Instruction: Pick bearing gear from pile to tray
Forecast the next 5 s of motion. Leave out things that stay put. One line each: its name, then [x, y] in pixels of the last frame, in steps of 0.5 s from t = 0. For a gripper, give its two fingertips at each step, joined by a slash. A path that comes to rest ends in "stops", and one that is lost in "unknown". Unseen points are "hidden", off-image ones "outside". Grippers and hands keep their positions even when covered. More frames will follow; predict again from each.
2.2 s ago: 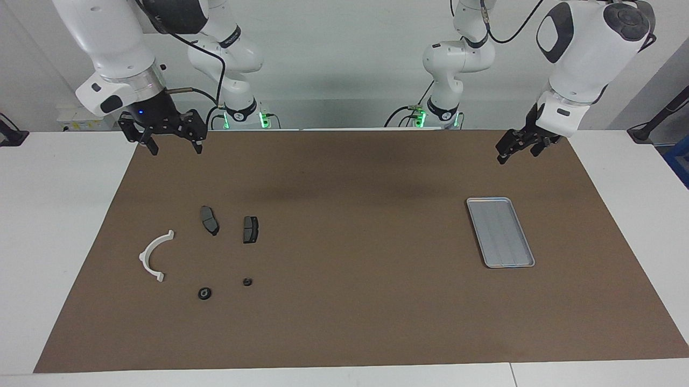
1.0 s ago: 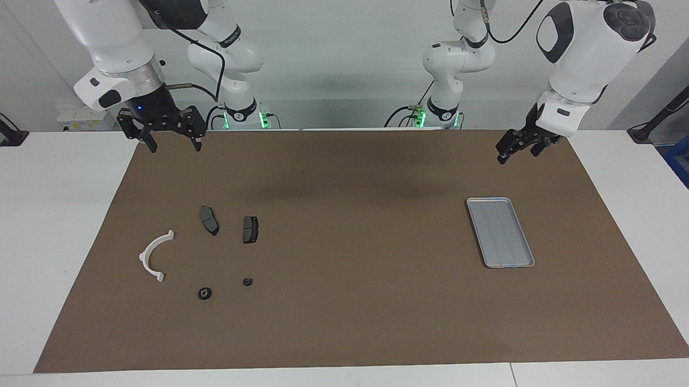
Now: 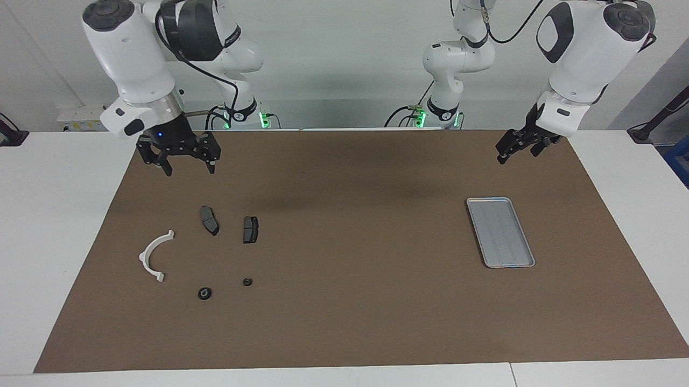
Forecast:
small black bearing gear: [248, 282] [248, 282] [248, 282] [248, 282] [248, 282] [248, 282] [248, 282] [248, 278] [261, 246] [311, 190] [372, 185]
robot's right gripper: [171, 173]/[210, 171] [208, 223]/[242, 223] [230, 252]/[262, 255] [230, 270]/[261, 273] [229, 277]/[260, 280] [233, 282]/[257, 284] [240, 284]/[249, 285] [240, 285]/[248, 285] [248, 245]/[257, 245] [312, 187]/[321, 189] [369, 181]/[377, 184]

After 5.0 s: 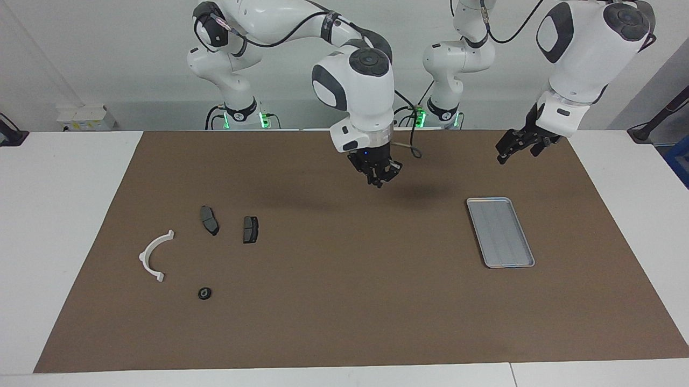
small black bearing gear: [377, 185] [390, 208] [388, 225] [386, 227] [386, 227] [386, 227] [386, 227] hidden hidden hidden hidden
robot's left gripper: [503, 161]/[534, 153] [503, 161]/[534, 153] [503, 161]/[534, 153] [502, 161]/[533, 153] [494, 167]/[526, 162] [479, 190]/[511, 187] [411, 223]/[440, 216] [381, 244]/[408, 234] [383, 238]/[400, 229] [380, 236]/[395, 228] [378, 237]/[393, 229]
robot's right gripper: [370, 183]/[378, 185] [385, 209]/[392, 211] [385, 226]/[391, 228] [384, 229]/[390, 231] [373, 223]/[395, 233] [344, 224]/[374, 235] [242, 245]/[279, 245] [171, 269]/[208, 264] [173, 289]/[208, 284] [188, 290]/[222, 285] [191, 294]/[224, 289]

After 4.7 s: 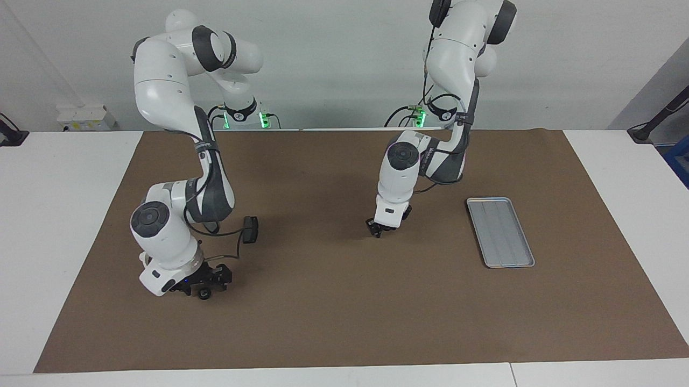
large black bearing gear: [205, 293] [205, 293] [205, 293] [205, 291] [209, 271] [294, 205] [377, 198] [388, 223] stops
robot's left gripper: [378, 237]/[393, 229] [379, 236]/[392, 229] [383, 232]/[389, 229] [428, 232]/[434, 229] [494, 220]/[502, 219] [492, 216]/[499, 215] [490, 214]/[497, 214] [487, 215]/[498, 215] [485, 215]/[512, 214] [479, 218]/[506, 215] [415, 221]/[441, 214]
robot's right gripper: [190, 292]/[223, 287] [191, 294]/[223, 290] [194, 297]/[215, 294] [199, 297]/[211, 295] [202, 276]/[216, 274] [288, 204]/[301, 206] [370, 196]/[381, 200] [382, 222]/[392, 226] [381, 227]/[391, 231] [361, 234]/[386, 245] [315, 248]/[345, 257]

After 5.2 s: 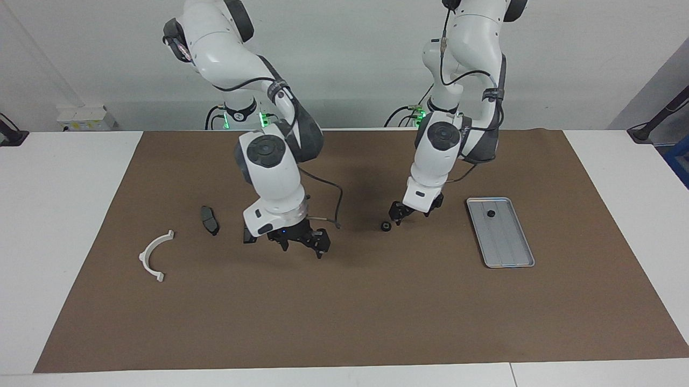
large black bearing gear: [385, 226] [385, 226] [385, 226] [385, 226] [385, 225] [450, 221] [494, 230] [503, 238] stops
robot's left gripper: [397, 225]/[423, 217] [376, 232]/[399, 222] [376, 231]/[396, 222] [376, 233]/[396, 224] [383, 230]/[392, 226] [438, 224]/[448, 221] [503, 231]/[513, 228] [501, 241]/[511, 240] [500, 244]/[510, 242] [496, 243]/[518, 240] [516, 192]/[547, 187]
robot's right gripper: [287, 249]/[319, 256] [217, 240]/[254, 238] [167, 217]/[208, 210] [154, 179]/[196, 173] [148, 155]/[190, 150] [145, 149]/[187, 145] [147, 150]/[188, 147] [147, 152]/[188, 148] [147, 157]/[188, 154] stops

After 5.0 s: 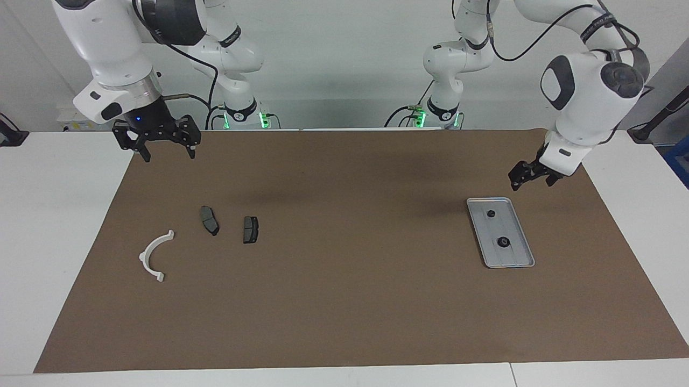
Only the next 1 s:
robot's left gripper: [517, 187]/[549, 182] [519, 173]/[552, 169] [518, 170]/[551, 167]

